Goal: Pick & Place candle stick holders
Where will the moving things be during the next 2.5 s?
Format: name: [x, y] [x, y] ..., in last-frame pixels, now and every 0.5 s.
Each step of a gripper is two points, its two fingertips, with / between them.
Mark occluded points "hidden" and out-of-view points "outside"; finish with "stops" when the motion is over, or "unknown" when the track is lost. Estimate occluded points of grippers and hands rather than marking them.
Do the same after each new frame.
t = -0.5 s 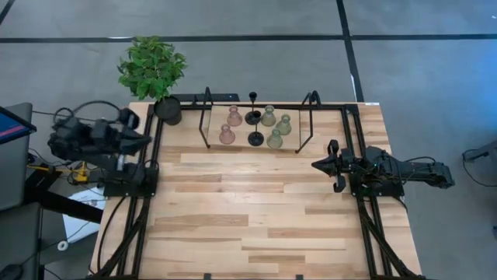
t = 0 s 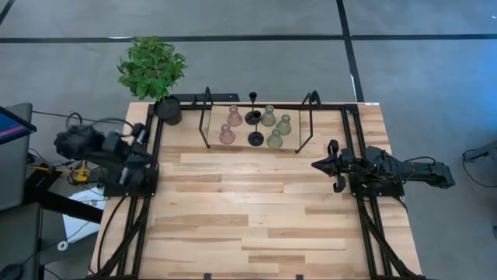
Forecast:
left gripper: [154, 162]/[154, 160] [172, 178]/[172, 177] [189, 195]/[189, 194] [192, 197]/[192, 195] [194, 199]/[194, 197] [196, 201]/[196, 199]

